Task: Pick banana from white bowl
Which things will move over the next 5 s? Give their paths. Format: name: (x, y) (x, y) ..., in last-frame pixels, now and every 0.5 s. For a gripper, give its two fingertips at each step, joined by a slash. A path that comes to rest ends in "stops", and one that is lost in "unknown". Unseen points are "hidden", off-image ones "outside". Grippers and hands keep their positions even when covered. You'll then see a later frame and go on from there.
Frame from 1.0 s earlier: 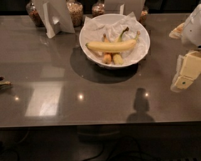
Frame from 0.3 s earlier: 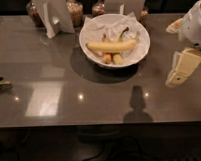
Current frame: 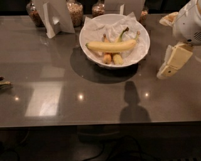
robot gripper: (159, 77)/(160, 22) (146, 66)/(148, 11) (133, 57)/(134, 8) (123, 49)/(123, 11) (116, 45)/(115, 19) (115, 48)/(114, 22) (114, 52)/(113, 26) (113, 54)/(113, 30) (113, 55)/(113, 34) (113, 56)/(113, 36) (112, 57)/(112, 39)

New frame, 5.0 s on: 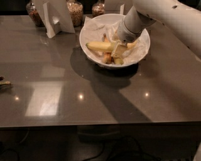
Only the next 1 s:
robot gripper: (112, 57)/(112, 39) (112, 55)/(113, 42) (113, 54)/(113, 43)

